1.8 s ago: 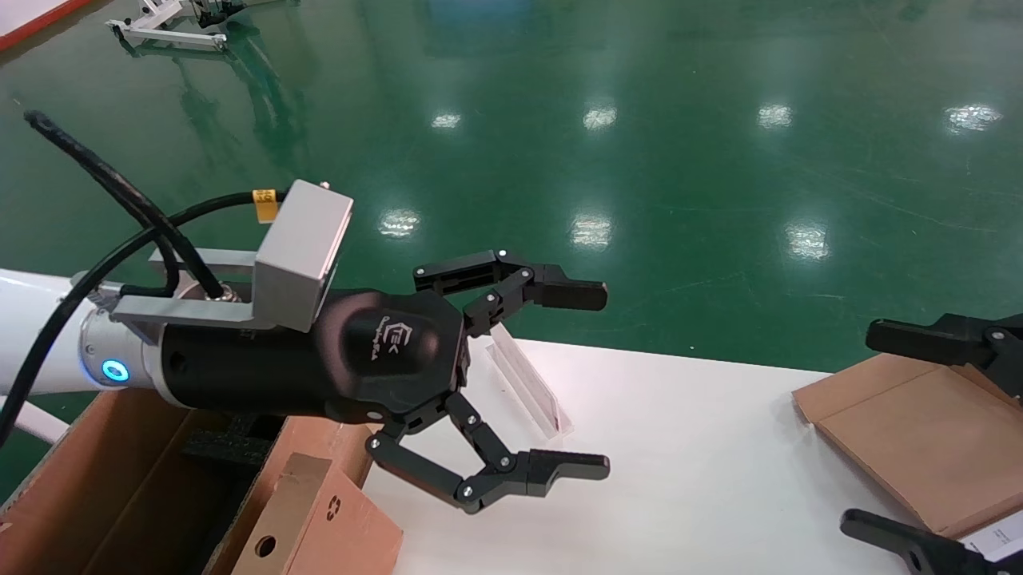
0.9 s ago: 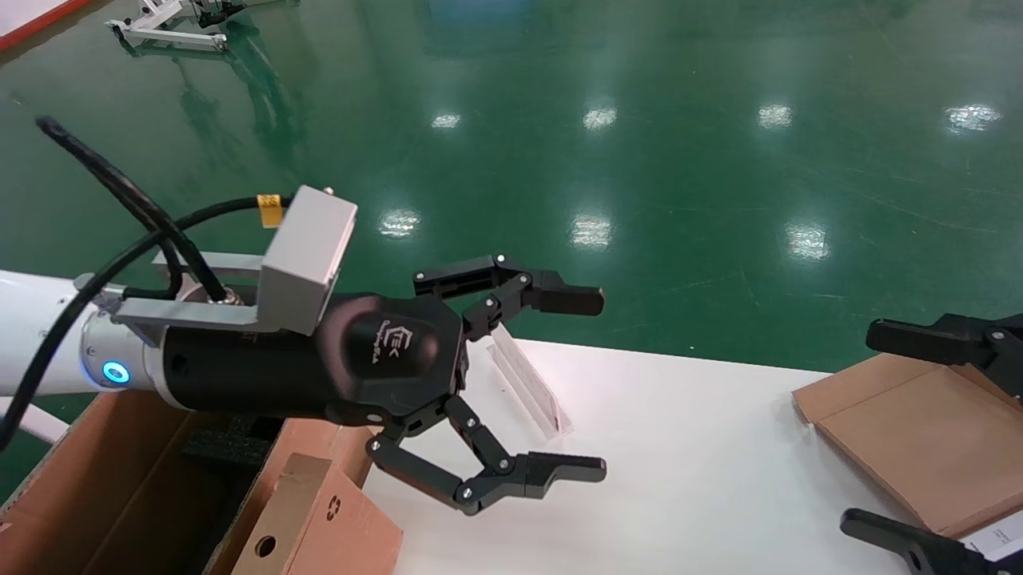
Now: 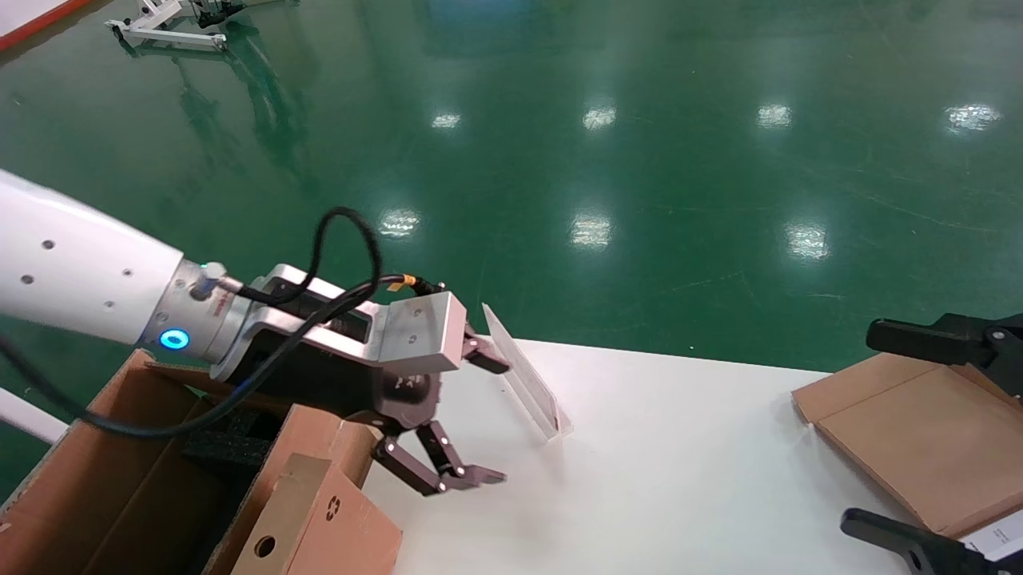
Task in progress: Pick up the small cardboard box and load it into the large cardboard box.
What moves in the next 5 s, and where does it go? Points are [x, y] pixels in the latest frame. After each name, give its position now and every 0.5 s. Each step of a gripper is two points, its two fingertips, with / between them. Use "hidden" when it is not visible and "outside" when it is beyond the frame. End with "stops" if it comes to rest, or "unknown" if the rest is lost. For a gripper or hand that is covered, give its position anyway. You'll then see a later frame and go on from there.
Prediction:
small cardboard box with recycling logo: [307, 556] [307, 556] [307, 556] [307, 556] [307, 556] [307, 556] [307, 556] [307, 556] [307, 556] [310, 549] [315, 537]
robot's left gripper: [496, 475]/[508, 387] [426, 435]/[419, 366] [398, 424]/[371, 367] [364, 453]/[329, 398] [332, 507]/[292, 453] [313, 543]/[271, 490] outside/[270, 524] outside/[270, 534] outside/[270, 536] outside/[273, 539] outside/[283, 548]
robot's right gripper: [853, 523]/[871, 331] [853, 523]/[871, 331] [853, 523]/[871, 331] [853, 523]/[871, 331] [853, 523]/[871, 331] [853, 523]/[871, 331] [853, 523]/[871, 331] [853, 523]/[871, 331] [851, 520]/[869, 332] [837, 496]/[853, 344] [820, 449]/[829, 372]

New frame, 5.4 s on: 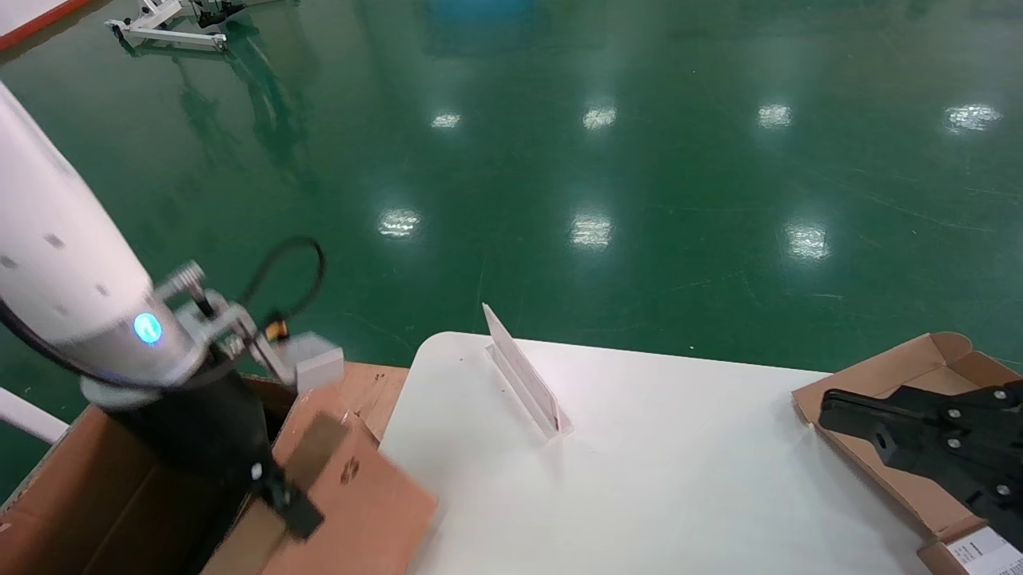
small cardboard box with recycling logo: [320, 527] [291, 399] [263, 272] [210, 236] [121, 338] [70, 429] [81, 490] [102, 494] [118, 497] [102, 494] [74, 484]
robot's left gripper: [315, 525]/[303, 510] [314, 342]/[303, 332] [249, 233]/[236, 223] [216, 220]/[203, 208] [119, 291]/[107, 277] [21, 437]/[9, 424] [23, 503]/[10, 493] [59, 500]/[46, 493] [85, 496]/[73, 489] [78, 488]/[65, 482] [56, 485]/[41, 479]
robot's right gripper: [817, 420]/[820, 396] [817, 412]/[818, 403] [817, 415]/[819, 401] [818, 443]/[827, 377] [832, 486]/[848, 349] [849, 518]/[867, 333] stops

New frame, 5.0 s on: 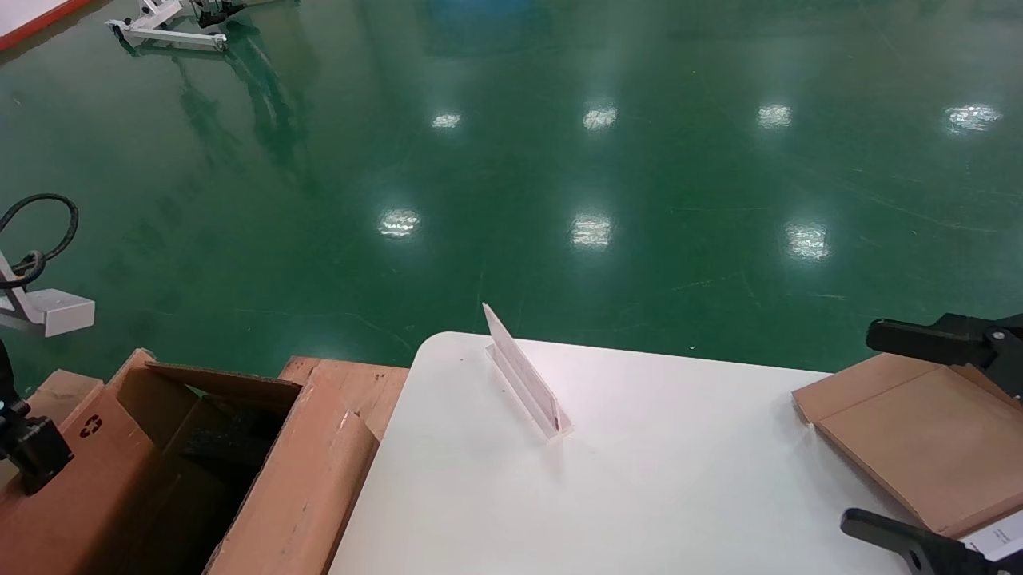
small cardboard box with recycling logo: [74, 484] [74, 482] [74, 480] [74, 488] [74, 508] [77, 520] [83, 525] [86, 529] [167, 535] [182, 543] [182, 543]
robot's left gripper: [56, 485]/[41, 479] [48, 482]/[33, 475] [54, 479]/[40, 472] [61, 485]/[48, 479] [56, 510]/[45, 504] [62, 529]/[52, 524] [66, 533]/[56, 528] [69, 534]/[55, 528] [78, 536]/[45, 522] [130, 491]/[81, 468] [220, 409]/[179, 378]

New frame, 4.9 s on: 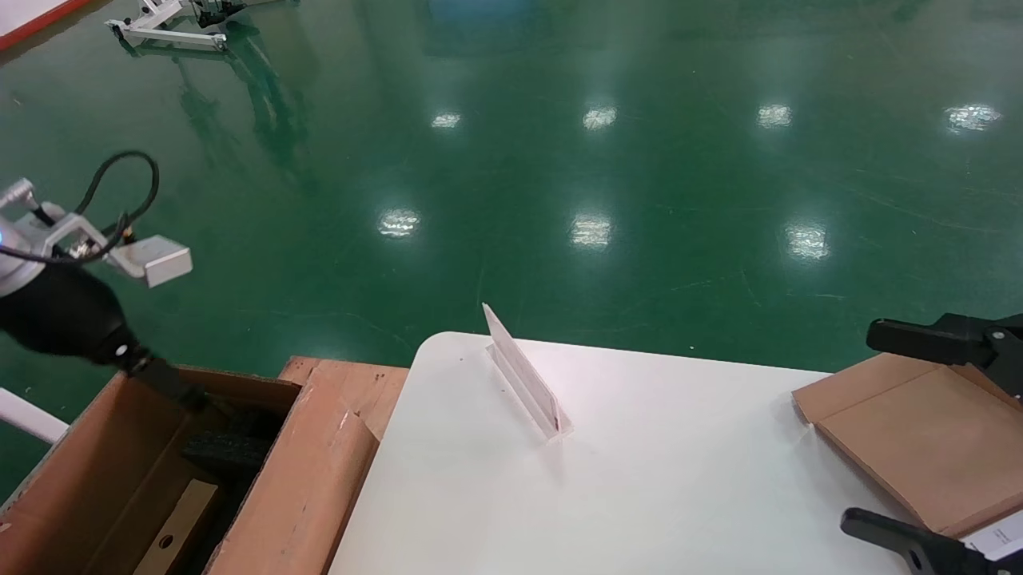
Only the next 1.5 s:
robot's left gripper: [203, 420]/[159, 390] [279, 396]/[250, 361] [316, 395]/[293, 356] [368, 404]/[351, 358]

